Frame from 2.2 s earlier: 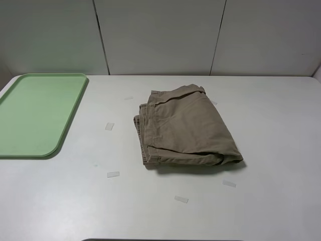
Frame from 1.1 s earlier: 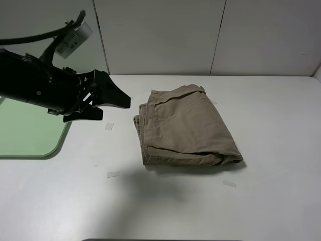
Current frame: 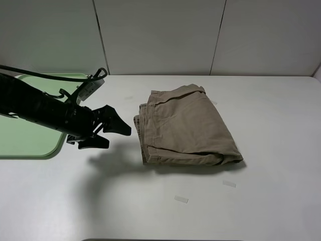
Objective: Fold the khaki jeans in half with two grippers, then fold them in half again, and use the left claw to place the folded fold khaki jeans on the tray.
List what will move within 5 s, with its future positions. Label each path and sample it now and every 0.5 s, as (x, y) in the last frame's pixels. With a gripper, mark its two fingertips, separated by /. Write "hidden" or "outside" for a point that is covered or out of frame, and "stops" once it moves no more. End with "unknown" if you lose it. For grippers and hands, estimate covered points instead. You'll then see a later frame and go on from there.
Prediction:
folded khaki jeans: (186, 129) (186, 129) (186, 129) (186, 129) (187, 129) (195, 129) (197, 130) (185, 132) (148, 121) (116, 115) (89, 116)
left gripper: (130, 131)/(108, 144) (138, 127)/(116, 138) (154, 124)/(133, 135) (156, 127)/(135, 135) (159, 126)/(137, 132) (170, 126)/(152, 132) (163, 132)/(159, 134) (150, 130)/(147, 132) (117, 116)/(114, 117) (85, 110)/(82, 110) (61, 109)/(58, 110)

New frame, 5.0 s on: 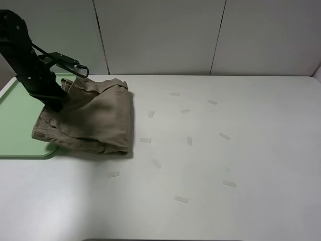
folded khaki jeans: (87, 116) (66, 114) (49, 111) (32, 107) (23, 105) (23, 106) (24, 109) stops
left gripper: (59, 109)/(56, 110) (38, 107)/(35, 107) outside outside outside outside outside outside outside outside outside

